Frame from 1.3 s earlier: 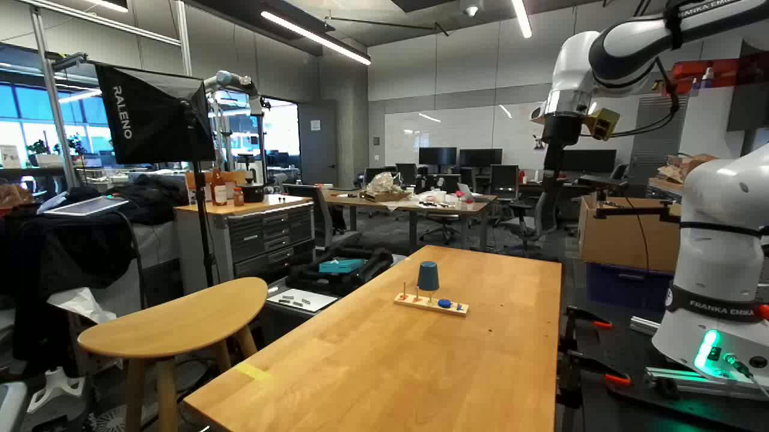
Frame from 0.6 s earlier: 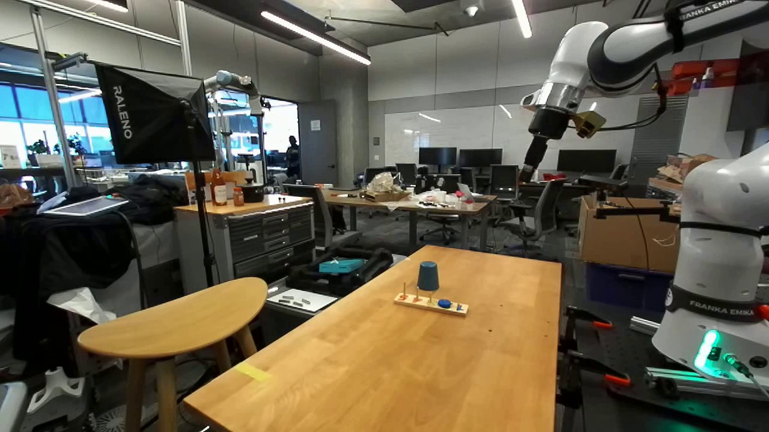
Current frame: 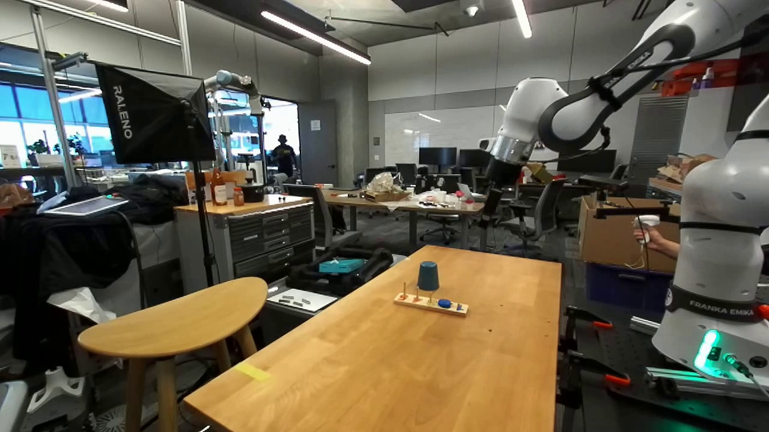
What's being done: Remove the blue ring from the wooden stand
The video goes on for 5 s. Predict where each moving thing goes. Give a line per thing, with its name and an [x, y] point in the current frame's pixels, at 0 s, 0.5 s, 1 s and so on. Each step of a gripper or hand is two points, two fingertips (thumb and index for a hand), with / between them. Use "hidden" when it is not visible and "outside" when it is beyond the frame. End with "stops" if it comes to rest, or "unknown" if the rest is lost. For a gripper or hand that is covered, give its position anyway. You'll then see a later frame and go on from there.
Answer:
blue ring: [445, 304] [445, 304] [445, 304] [445, 304] [445, 304] [444, 303] [439, 300] [434, 296] [434, 291] [448, 280] [461, 273]
human hand: [643, 223]/[633, 224] [628, 237]/[619, 243] [620, 243]/[610, 249] [619, 245]/[609, 251] [619, 248]/[609, 254] [617, 249]/[607, 255] [624, 240]/[614, 247] [631, 232]/[622, 239] [637, 231]/[629, 238] [644, 250]/[634, 257] [649, 263]/[640, 270]
gripper: [485, 217]/[483, 226] [472, 245]/[466, 256] [461, 269]/[454, 281] [452, 280]/[446, 294] [451, 286]/[445, 301] [452, 291]/[446, 306] [447, 301]/[444, 308] [442, 299]/[439, 306] [434, 288]/[430, 294] [439, 267]/[435, 272] [469, 271]/[464, 276]

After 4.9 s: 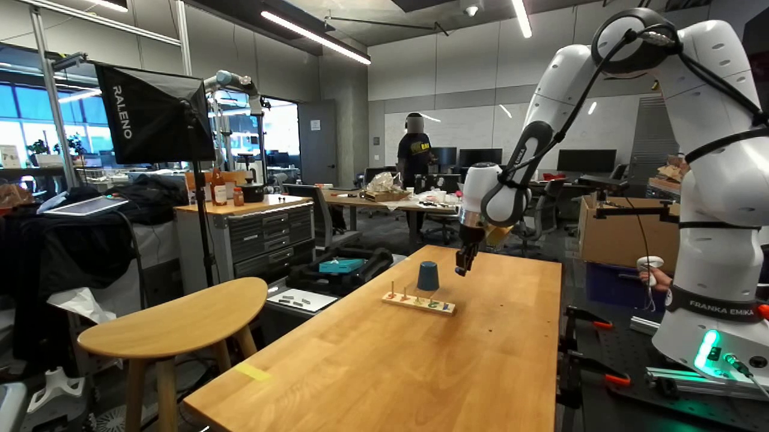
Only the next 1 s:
blue ring: [460, 271] [468, 285] [472, 293]
human hand: [649, 266]/[639, 274] [652, 239]/[643, 245] [654, 223]/[645, 228]
gripper: [465, 269]/[461, 274] [480, 278]/[472, 287] [461, 252]/[450, 263]

